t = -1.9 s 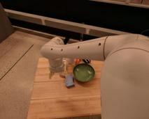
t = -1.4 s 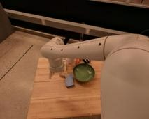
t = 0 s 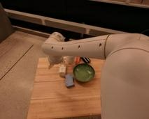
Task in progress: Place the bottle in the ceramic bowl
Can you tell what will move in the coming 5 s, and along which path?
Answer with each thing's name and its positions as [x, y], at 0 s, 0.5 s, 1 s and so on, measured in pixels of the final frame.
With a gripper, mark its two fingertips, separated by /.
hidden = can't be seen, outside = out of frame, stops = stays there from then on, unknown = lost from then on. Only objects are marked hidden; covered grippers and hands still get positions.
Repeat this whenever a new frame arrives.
small pale bottle: [63, 70] [63, 70] [63, 70] [63, 70] [63, 70] [63, 70] [62, 69] [64, 69] [62, 60] [60, 51] [57, 43]
robot's right gripper: [50, 69]/[63, 66] [50, 66]/[63, 62] [58, 65]/[70, 61] [54, 68]/[66, 63] [54, 71]/[65, 67] [54, 73]/[64, 69] [57, 74]/[66, 71] [62, 72]/[63, 72] [61, 68]/[61, 68] [55, 59]/[56, 58] [62, 49]/[63, 49]

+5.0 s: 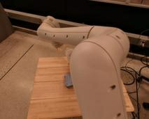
small pale bottle: [57, 43] [67, 50] [77, 58] [84, 63] [88, 64] [92, 65] [90, 65] [85, 67] stops
robot's right gripper: [62, 49]/[63, 49] [71, 53]/[72, 52] [82, 63]/[83, 62] [89, 64]/[90, 64] [93, 66]/[94, 66] [94, 67]/[95, 67] [91, 68]/[92, 67] [86, 69]/[87, 69] [85, 69]/[86, 69] [85, 69]/[86, 69] [83, 69]/[88, 68]

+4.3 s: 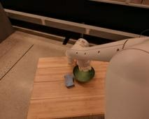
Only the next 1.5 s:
robot's right gripper: [85, 69]/[86, 69] [85, 69]/[87, 69] [80, 70]/[91, 68] [78, 70]/[93, 67]

